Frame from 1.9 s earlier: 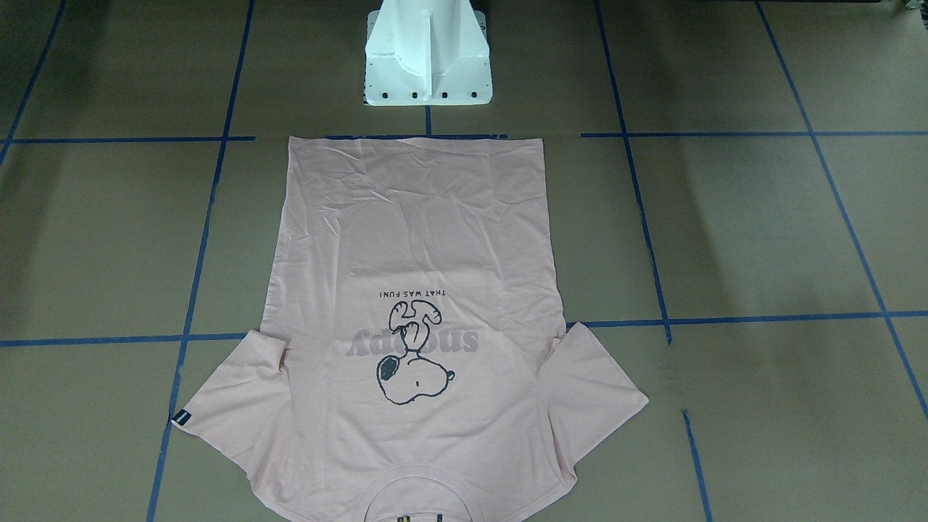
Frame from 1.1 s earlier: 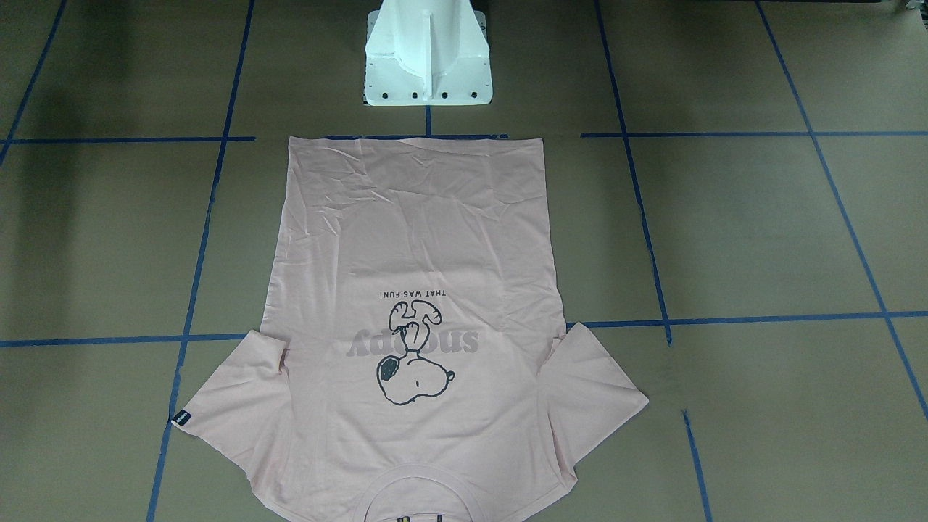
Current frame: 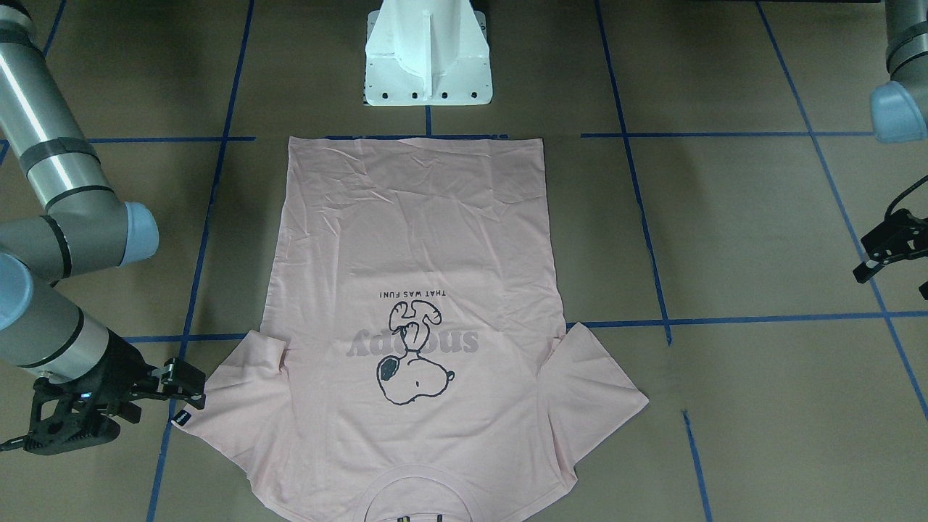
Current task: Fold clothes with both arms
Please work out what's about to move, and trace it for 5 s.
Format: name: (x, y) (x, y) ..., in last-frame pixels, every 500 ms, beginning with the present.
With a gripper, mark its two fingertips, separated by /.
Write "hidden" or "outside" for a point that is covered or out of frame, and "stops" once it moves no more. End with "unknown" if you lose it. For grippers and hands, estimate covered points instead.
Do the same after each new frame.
robot's left gripper: (922, 295)/(860, 279) (920, 298)/(857, 282) (919, 297)/(857, 281) (920, 297)/(857, 281) (920, 297)/(857, 281) (920, 297)/(857, 281) (920, 296)/(857, 280) (920, 296)/(858, 280) (920, 297)/(858, 281) (873, 312)/(811, 301) (710, 332)/(657, 338)
robot's right gripper: (199, 404)/(139, 417) (211, 411)/(152, 423) (211, 410)/(156, 420) (204, 413)/(167, 420) (199, 416)/(181, 420) (208, 416)/(207, 416) (268, 389)/(267, 389) (328, 409)/(327, 409) (359, 418)/(356, 419) (388, 388)/(341, 401) (334, 295)/(270, 297)

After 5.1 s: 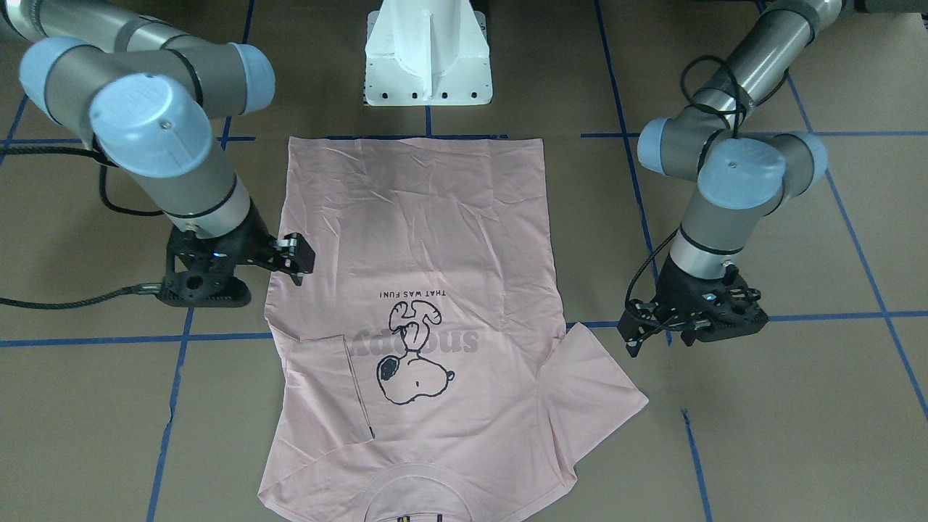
robot's left gripper: (690, 341)/(638, 349) (670, 384)/(622, 395) (668, 399)/(623, 408) (661, 403)/(622, 410) (651, 403)/(623, 409) (638, 407)/(629, 408) (604, 403)/(603, 403) (515, 386)/(514, 386) (484, 386)/(484, 386) (488, 383)/(460, 388) (531, 325)/(481, 330)
robot's right gripper: (308, 283)/(244, 284) (249, 256)/(185, 255) (239, 251)/(176, 249) (237, 251)/(174, 249) (237, 252)/(173, 250) (236, 253)/(173, 250) (237, 252)/(174, 249) (237, 252)/(174, 249) (237, 253)/(174, 250) (239, 253)/(177, 252) (236, 240)/(178, 240)

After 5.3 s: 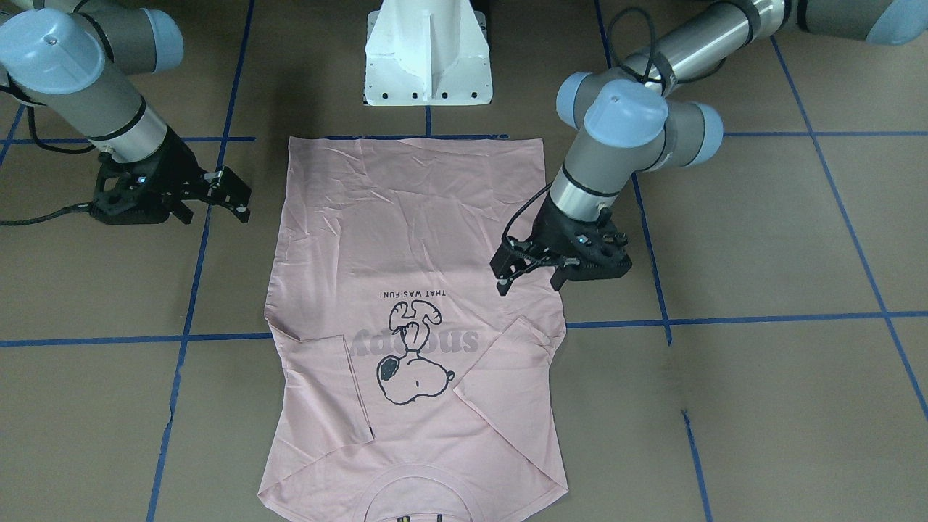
robot's left gripper: (554, 284)/(504, 288) (590, 222)/(540, 222) (592, 215)/(542, 215) (591, 215)/(541, 215) (591, 215)/(541, 215) (590, 215)/(540, 214) (587, 214)/(537, 213) (582, 212)/(532, 211) (580, 211)/(531, 210) (569, 196)/(522, 197) (545, 152)/(505, 160)
robot's right gripper: (250, 215)/(198, 217) (306, 167)/(261, 167) (315, 152)/(272, 150) (315, 150)/(272, 148) (315, 148)/(274, 146) (309, 149)/(282, 148) (306, 149)/(283, 148) (306, 147)/(288, 147) (299, 147)/(296, 147) (298, 141)/(297, 141) (298, 137)/(296, 137)

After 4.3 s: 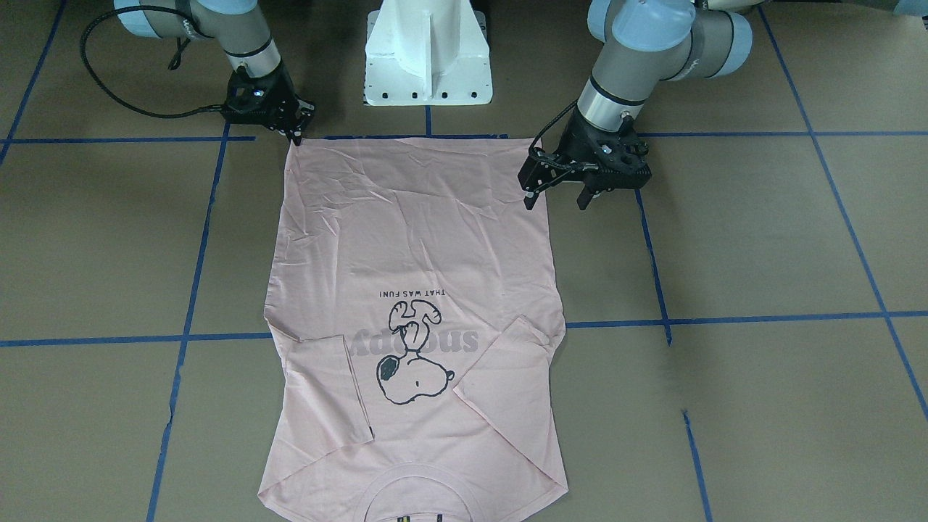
pink Snoopy T-shirt: (415, 342) (415, 342) (415, 341) (415, 341) (415, 341) (414, 339) (413, 332) (411, 325) (412, 272) (415, 224) (419, 236)
robot's left gripper: (577, 208)/(529, 208) (555, 169)/(512, 174) (540, 142)/(503, 152) (553, 141)/(517, 154) (555, 139)/(522, 152) (548, 141)/(523, 150) (528, 144)/(527, 145) (525, 133)/(524, 133) (524, 87)/(523, 87) (525, 5)/(524, 6) (531, 33)/(530, 33)
robot's right gripper: (299, 144)/(298, 144) (297, 138)/(296, 138) (299, 136)/(297, 136) (300, 136)/(299, 136) (299, 136)/(298, 136) (298, 137)/(297, 137) (296, 138)/(295, 138) (295, 124)/(293, 124) (293, 77)/(291, 77) (292, 33)/(291, 33) (306, 71)/(305, 71)

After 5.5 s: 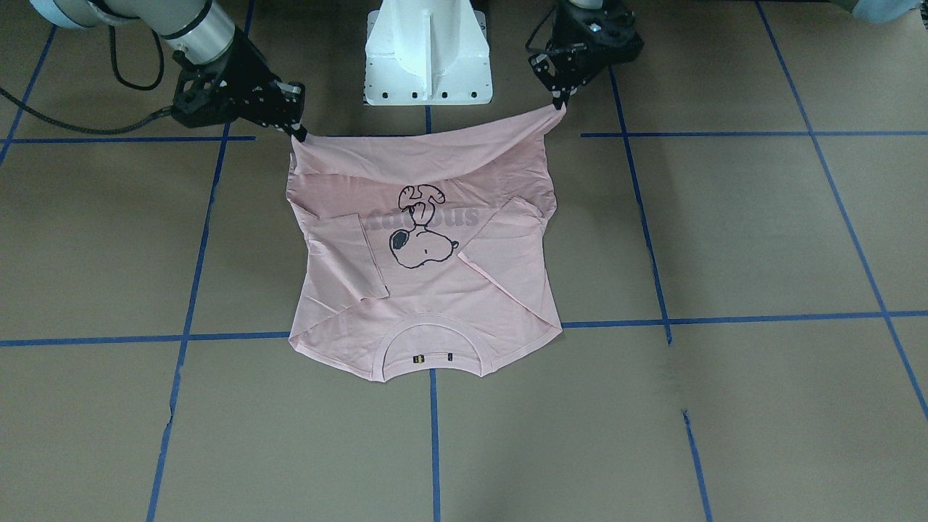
pink Snoopy T-shirt: (423, 249) (426, 261) (429, 271) stops
robot's left gripper: (560, 116)/(559, 116) (575, 219)/(574, 219) (593, 274)/(592, 274) (596, 294)/(596, 294) (588, 294)/(587, 295) (582, 293)/(581, 293) (597, 284)/(562, 295) (602, 278)/(556, 293) (594, 271)/(548, 285) (584, 264)/(538, 278) (579, 261)/(534, 274)
robot's right gripper: (306, 146)/(304, 146) (303, 235)/(301, 235) (298, 294)/(297, 294) (292, 311)/(291, 310) (296, 310)/(294, 309) (300, 306)/(299, 305) (314, 306)/(284, 300) (330, 286)/(281, 278) (330, 229)/(285, 223) (323, 211)/(280, 206) (320, 210)/(282, 205)

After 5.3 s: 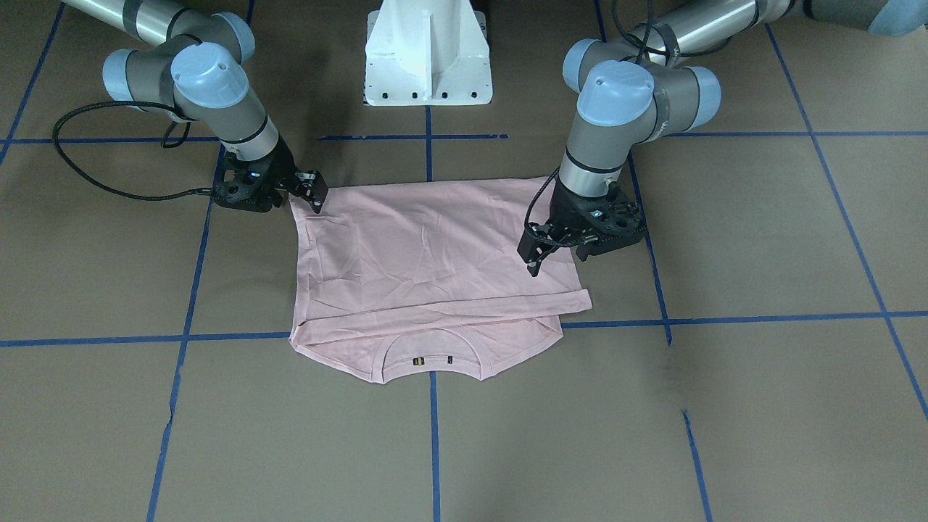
pink Snoopy T-shirt: (429, 274) (415, 263) (400, 252) (387, 241) (379, 232) (370, 222) stops
robot's left gripper: (578, 260)/(533, 274) (580, 260)/(535, 274) (580, 260)/(535, 274) (576, 259)/(531, 272) (566, 248)/(520, 260) (528, 198)/(488, 213) (512, 162)/(479, 183) (512, 154)/(480, 176) (514, 158)/(488, 177) (503, 168)/(497, 172) (504, 177)/(504, 178)
robot's right gripper: (317, 210)/(286, 206) (303, 208)/(303, 208) (288, 199)/(287, 199) (269, 143)/(268, 143) (286, 93)/(271, 92) (297, 103)/(257, 98) (311, 111)/(268, 108) stops

